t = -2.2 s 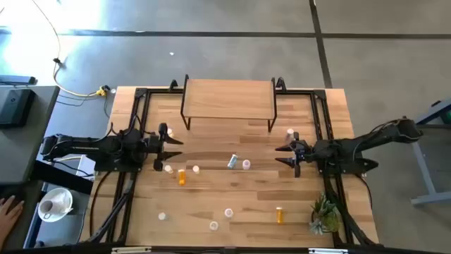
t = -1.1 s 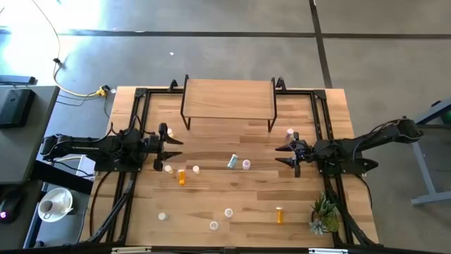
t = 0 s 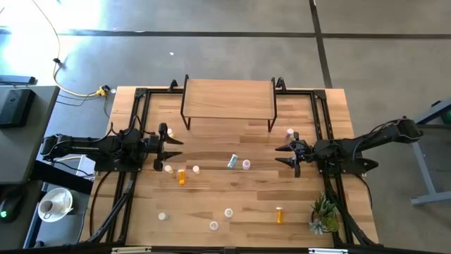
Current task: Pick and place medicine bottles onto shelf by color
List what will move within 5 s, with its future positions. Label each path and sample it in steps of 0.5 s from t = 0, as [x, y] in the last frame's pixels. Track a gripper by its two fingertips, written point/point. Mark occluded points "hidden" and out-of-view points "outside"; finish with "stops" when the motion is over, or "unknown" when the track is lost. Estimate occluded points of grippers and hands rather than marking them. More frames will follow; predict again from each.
robot's left gripper: [184, 145]/[183, 153] [184, 145]/[183, 153] [184, 145]/[183, 153] [184, 144]/[183, 152] [184, 141]/[183, 150] [183, 137]/[183, 147] [179, 152]/[176, 162] [170, 163]/[167, 173] stops

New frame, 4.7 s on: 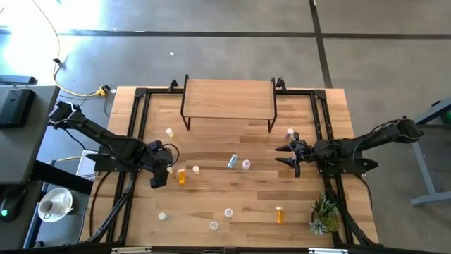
orange pill bottle with white cap: [169, 169] [169, 169] hidden hidden [185, 142] [192, 89] hidden hidden hidden hidden hidden
robot's left gripper: [168, 163]/[169, 172] [168, 162]/[170, 171] [168, 164]/[169, 170] [171, 165]/[172, 169] [185, 137]/[186, 142] [186, 83]/[189, 88] [195, 69]/[198, 73] [197, 81]/[199, 86] stops

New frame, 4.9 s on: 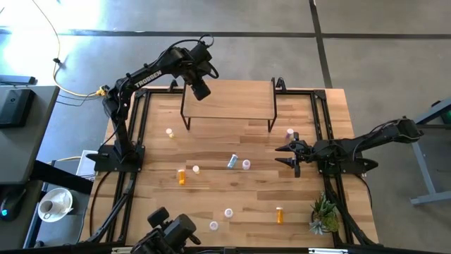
robot's left gripper: [197, 83]/[199, 87] [196, 86]/[199, 89] [197, 85]/[200, 89] [198, 82]/[202, 89] [199, 75]/[203, 81] [201, 94]/[203, 100] [201, 116]/[203, 123] [203, 135]/[203, 142] [204, 140]/[204, 147] stops
robot's right gripper: [275, 158]/[275, 150] [275, 158]/[275, 150] [275, 158]/[275, 150] [275, 158]/[275, 150] [275, 158]/[275, 150] [275, 158]/[275, 150] [275, 158]/[275, 150] [275, 157]/[275, 149] [276, 151]/[276, 143] [267, 150]/[268, 140] [257, 160]/[258, 149]

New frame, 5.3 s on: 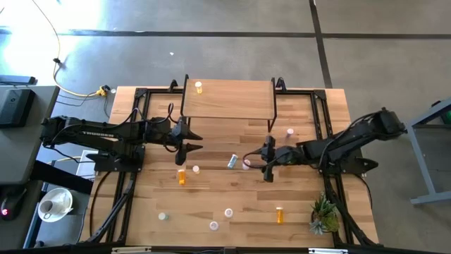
pink medicine bottle with white cap: [246, 164] [246, 164] [246, 164] [246, 164] [245, 157] [254, 121] [269, 89] [267, 82] [261, 86] stops
robot's right gripper: [250, 165]/[251, 154] [245, 167]/[246, 157] [244, 167]/[245, 159] [245, 167]/[245, 161] [243, 161]/[244, 156] [251, 124]/[254, 118] [271, 83]/[276, 79] [262, 82]/[266, 78] [257, 89]/[261, 85] [258, 89]/[262, 85] [256, 85]/[263, 79]

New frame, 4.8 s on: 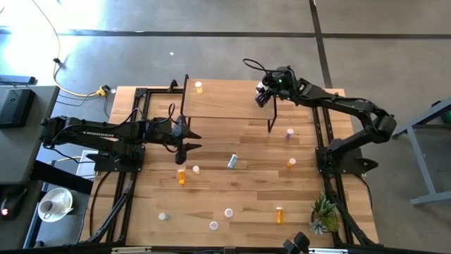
grey medicine bottle with white cap: [163, 217] [163, 217] [163, 217] [163, 217] [163, 217] [163, 217] [163, 217] [163, 217] [163, 217] [165, 214] [174, 199]
robot's left gripper: [202, 139]/[202, 146] [200, 138]/[200, 147] [192, 151]/[192, 160] [178, 171]/[177, 180] [160, 186]/[158, 195] [156, 196]/[154, 206] [158, 209]/[156, 219] [162, 213]/[160, 222] [167, 214]/[166, 223] [168, 215]/[168, 220] [178, 200]/[178, 204]
robot's right gripper: [256, 88]/[263, 82] [256, 83]/[263, 77] [256, 84]/[262, 77] [254, 91]/[260, 84] [254, 92]/[259, 85] [253, 92]/[259, 85] [252, 91]/[258, 83] [252, 90]/[258, 83] [252, 90]/[258, 83] [252, 90]/[258, 83] [247, 100]/[251, 92]

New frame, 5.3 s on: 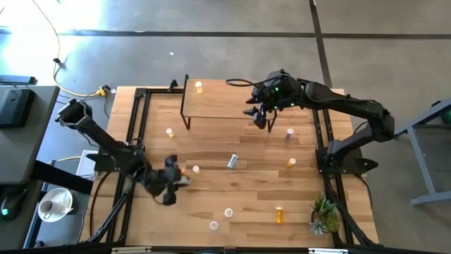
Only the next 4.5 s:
grey medicine bottle with white cap: [184, 181] [191, 161] [197, 151] [199, 149] stops
robot's left gripper: [190, 179]/[190, 183] [198, 158]/[198, 163] [200, 149]/[200, 153] [204, 148]/[204, 152] stops
robot's right gripper: [244, 113]/[246, 104] [237, 127]/[238, 117] [221, 143]/[220, 133] [207, 148]/[206, 138] [200, 150]/[199, 141] [200, 153]/[198, 143] [200, 150]/[199, 143] [200, 149]/[200, 144] [201, 150]/[200, 144] [205, 150]/[204, 141]

